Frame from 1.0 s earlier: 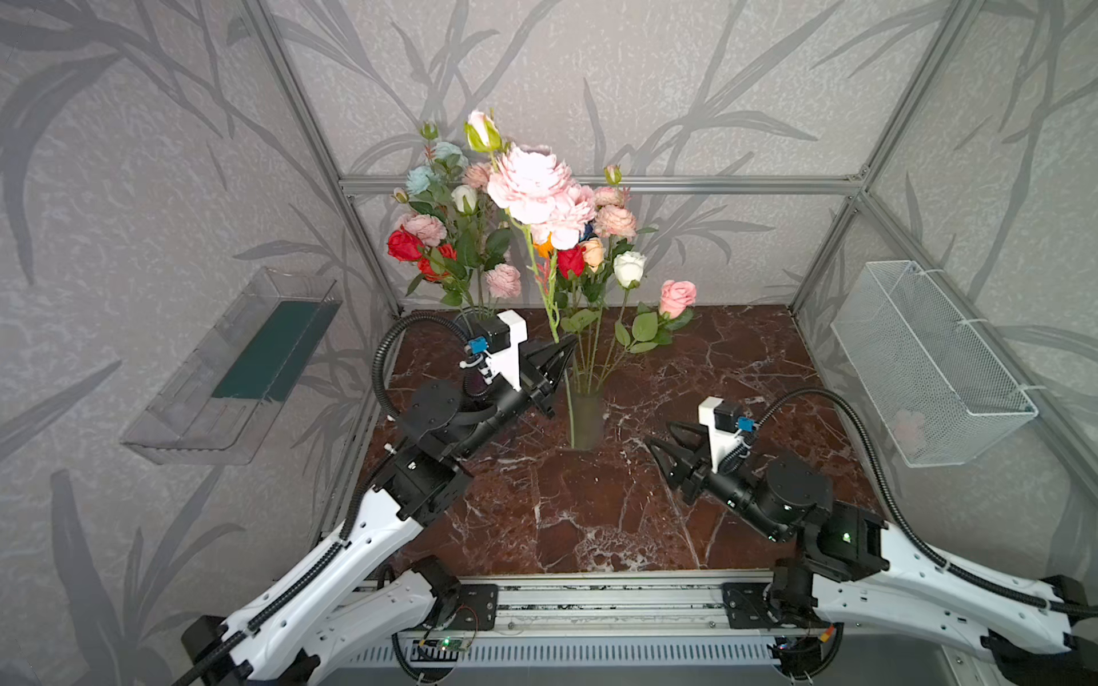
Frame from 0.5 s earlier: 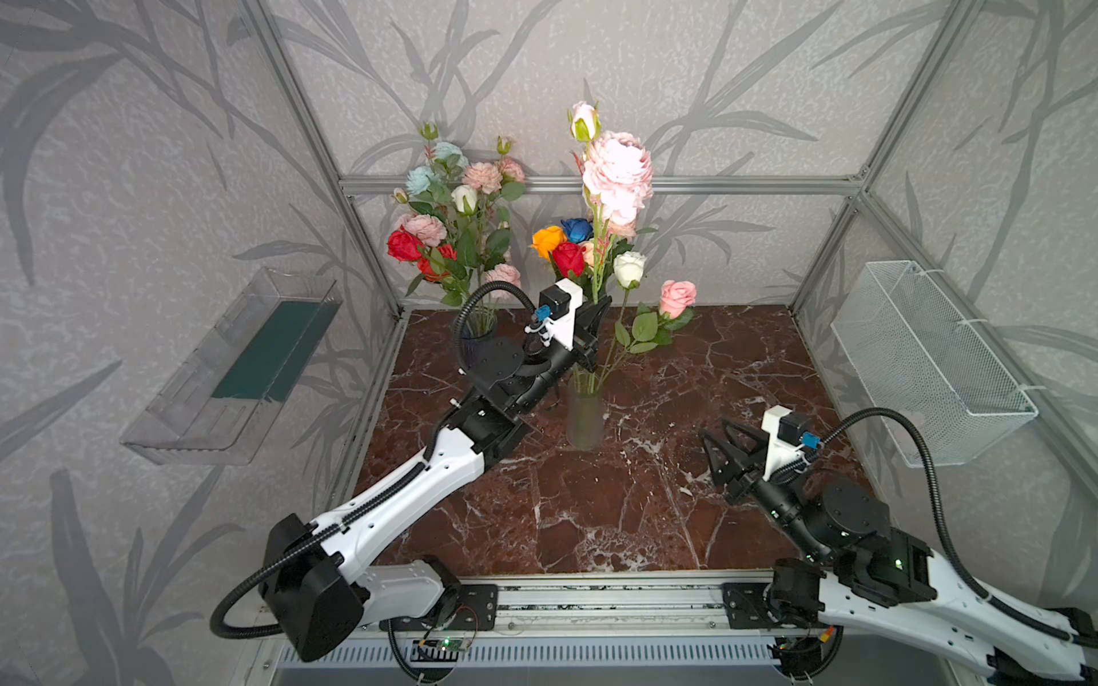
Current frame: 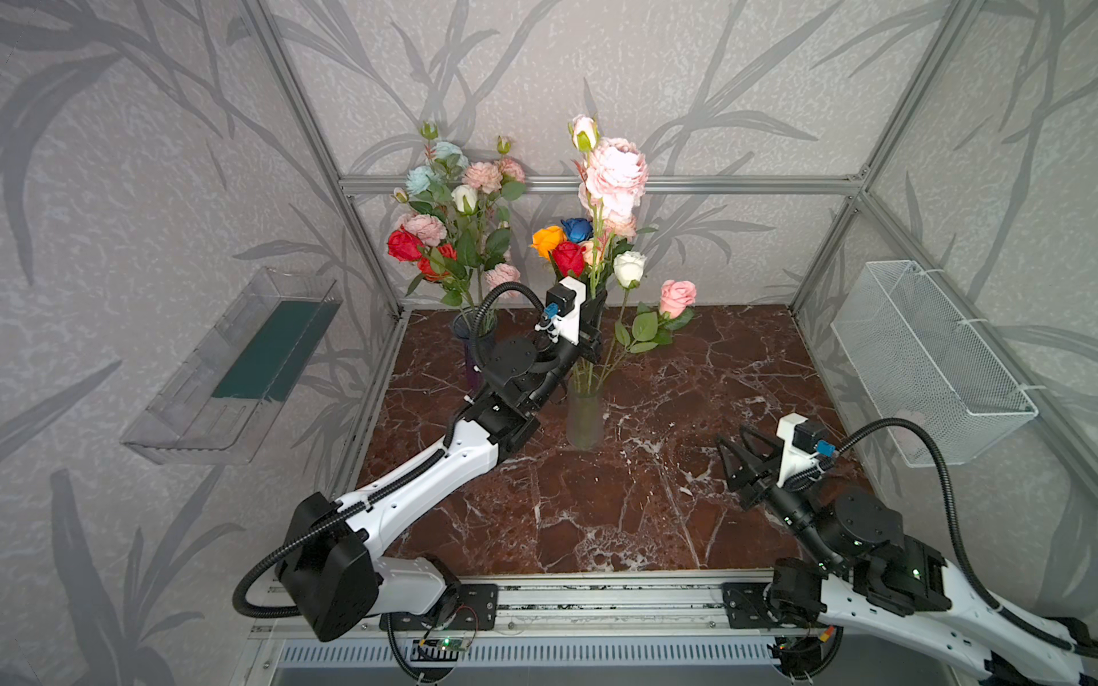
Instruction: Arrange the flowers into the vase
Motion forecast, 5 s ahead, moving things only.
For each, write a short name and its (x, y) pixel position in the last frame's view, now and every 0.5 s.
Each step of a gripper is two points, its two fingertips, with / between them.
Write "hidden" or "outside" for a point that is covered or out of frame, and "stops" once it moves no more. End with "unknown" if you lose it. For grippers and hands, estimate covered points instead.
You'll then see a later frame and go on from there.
pale pink peony stem with bud: (609, 196) (609, 233) (605, 256) (601, 279) (599, 293) stops
robot's left gripper: (604, 291)/(605, 291) (599, 326)/(600, 327) (584, 347)/(607, 358) (531, 374)/(565, 388) (444, 402)/(497, 415) (456, 438)/(505, 441) (447, 417)/(496, 417) (410, 429)/(456, 418) (412, 423)/(453, 410) (421, 400)/(462, 390) (422, 400)/(463, 391)
robot's right gripper: (716, 436)/(736, 427) (704, 438)/(727, 429) (699, 439)/(723, 429) (695, 432)/(722, 421) (678, 425)/(727, 402) (675, 423)/(728, 408) (690, 410)/(741, 397) (691, 410)/(741, 396) (691, 415)/(740, 400) (698, 409)/(746, 395) (703, 422)/(745, 412)

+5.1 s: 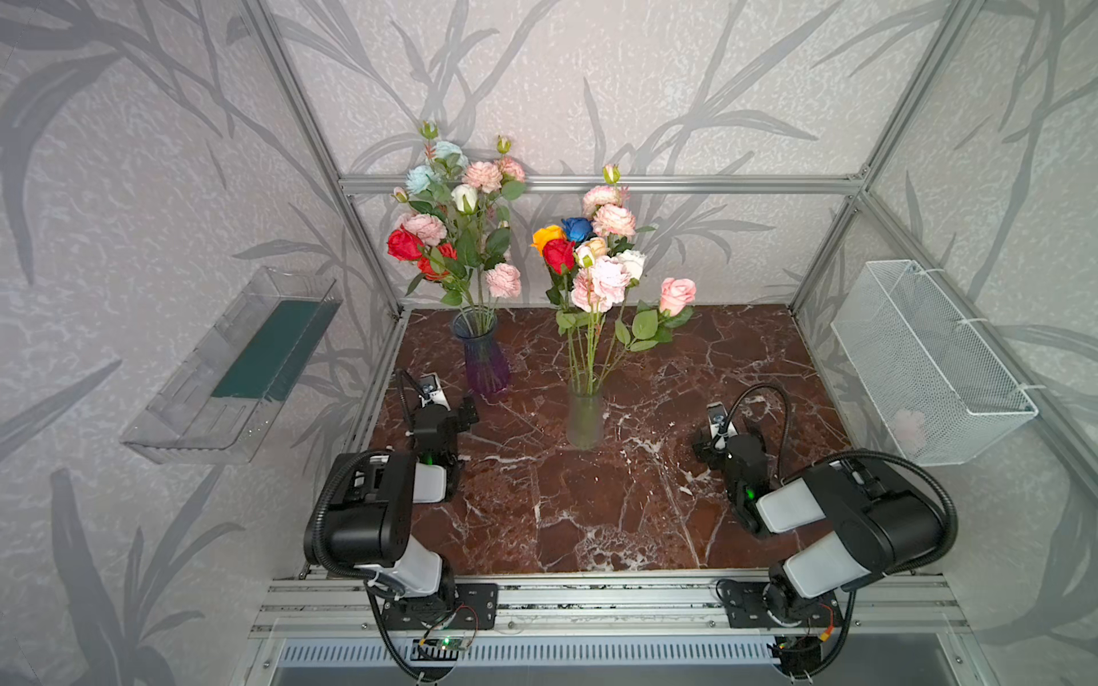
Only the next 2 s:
robot's right gripper: (701, 428)/(742, 418) (709, 398)/(751, 395) stops

